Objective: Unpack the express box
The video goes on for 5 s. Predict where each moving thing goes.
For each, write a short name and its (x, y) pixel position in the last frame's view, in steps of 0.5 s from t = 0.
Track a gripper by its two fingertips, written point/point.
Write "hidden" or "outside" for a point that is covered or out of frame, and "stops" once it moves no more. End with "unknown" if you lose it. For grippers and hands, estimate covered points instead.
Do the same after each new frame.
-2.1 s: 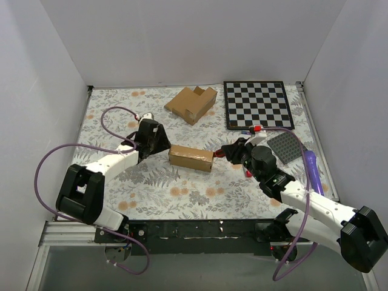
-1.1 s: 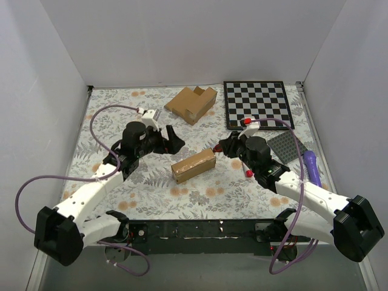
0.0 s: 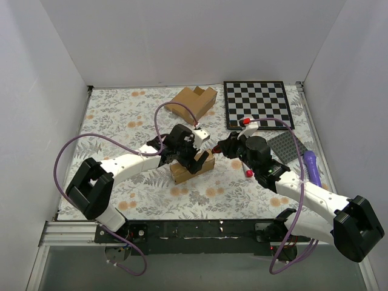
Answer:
robot's left gripper: (188, 155)/(201, 169) (192, 162)/(200, 171) (193, 163)/(200, 168) (195, 164)/(201, 170) (195, 164)/(201, 171) (194, 165)/(201, 175) (194, 166)/(201, 175) stops
robot's right gripper: (219, 142)/(222, 141) (220, 144)/(224, 144) (223, 145)/(226, 144) (225, 145)/(228, 145) (225, 147)/(229, 147) (225, 146)/(228, 146) (224, 145)/(227, 145) (223, 145)/(226, 144) (222, 145)/(225, 145) (223, 147)/(227, 146) (225, 148)/(228, 148)

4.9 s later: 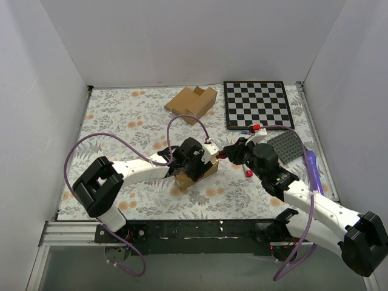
red and black utility knife: (232, 153) (233, 154) (234, 155) (235, 155) (235, 156) (236, 158) (237, 159) (238, 161) (239, 166) stops
robot's left gripper: (196, 167)/(202, 175) (197, 168)/(203, 176) (197, 168)/(203, 176) (197, 168)/(203, 176) (197, 168)/(203, 176) (197, 168)/(204, 176) (198, 168)/(204, 176) (198, 168)/(204, 176) (194, 165)/(202, 174) (191, 150)/(208, 164) (183, 149)/(203, 158)
robot's right gripper: (225, 148)/(228, 147) (227, 149)/(230, 149) (228, 150)/(231, 150) (229, 151)/(232, 151) (230, 152)/(233, 152) (231, 155)/(234, 155) (232, 156)/(235, 156) (233, 160)/(236, 160) (234, 166)/(237, 166) (232, 165)/(236, 165) (230, 167)/(233, 166)

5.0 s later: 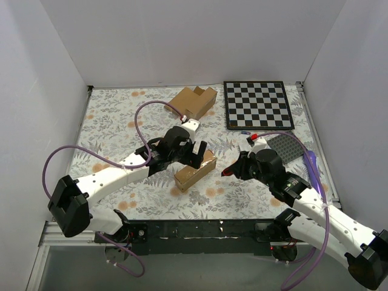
taped brown cardboard box: (195, 171) (195, 171) (194, 170) (191, 169) stops
red and black utility knife: (236, 168) (234, 169) (231, 170) (217, 173) (202, 178) (194, 182) stops
robot's left gripper: (183, 150)/(203, 159) (193, 157)/(210, 169) (190, 159)/(206, 169) (184, 160)/(197, 167) stops
robot's right gripper: (230, 167)/(233, 166) (229, 168)/(232, 167) (224, 171)/(227, 169) (205, 176)/(206, 172) (191, 176)/(193, 171) (184, 183)/(185, 178) (181, 186)/(182, 182) stops

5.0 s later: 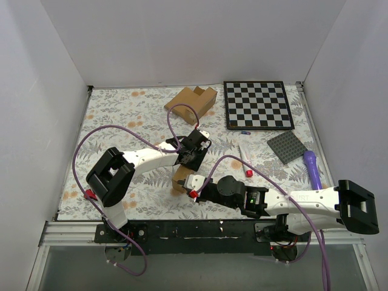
red and black utility knife: (193, 185) (196, 187) (201, 189) (194, 186) (190, 184) (190, 185) (189, 185) (191, 184) (193, 184) (196, 184) (198, 185)
robot's right gripper: (182, 185)/(183, 181) (185, 186)/(186, 182) (191, 188)/(192, 184) (184, 185)/(185, 181) (180, 183)/(182, 179) (180, 185)/(182, 180) (178, 183)/(180, 179) (181, 182)/(183, 178) (184, 182)/(186, 178) (186, 183)/(188, 179) (190, 184)/(192, 180)

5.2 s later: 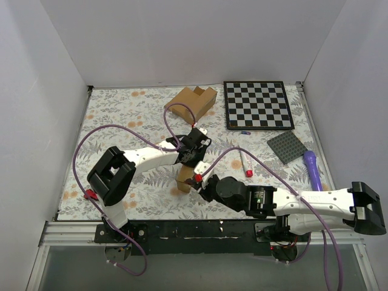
red and black utility knife: (199, 186) (210, 190) (205, 189) (197, 186) (195, 185) (196, 186) (195, 186) (193, 186) (204, 191) (202, 189) (192, 184)
robot's right gripper: (192, 184)/(195, 180) (208, 193)/(210, 189) (195, 187)/(197, 183) (189, 184)/(191, 180) (186, 182)/(188, 178) (188, 184)/(190, 180) (188, 184)/(190, 180) (185, 184)/(187, 179) (195, 188)/(197, 184) (199, 186)/(201, 181) (184, 183)/(186, 178)

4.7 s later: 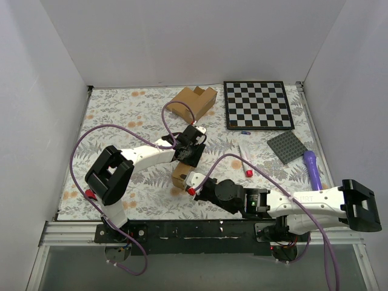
red and black utility knife: (194, 184) (192, 184) (192, 185) (193, 186) (203, 187) (214, 186) (217, 179) (209, 148) (196, 137) (196, 143) (193, 144)
robot's left gripper: (187, 160)/(196, 164) (187, 160)/(196, 164) (187, 160)/(196, 164) (187, 160)/(196, 164) (187, 160)/(196, 164) (184, 158)/(199, 164) (178, 134)/(200, 138) (166, 128)/(180, 125) (178, 138)/(183, 142) (182, 135)/(185, 139) (184, 142)/(185, 144)
robot's right gripper: (186, 181)/(188, 177) (183, 183)/(185, 178) (182, 183)/(184, 179) (185, 185)/(187, 180) (198, 190)/(200, 186) (206, 182)/(209, 178) (212, 174)/(215, 171) (208, 146)/(211, 144) (199, 137)/(200, 136) (191, 143)/(192, 141) (190, 143)/(191, 142)

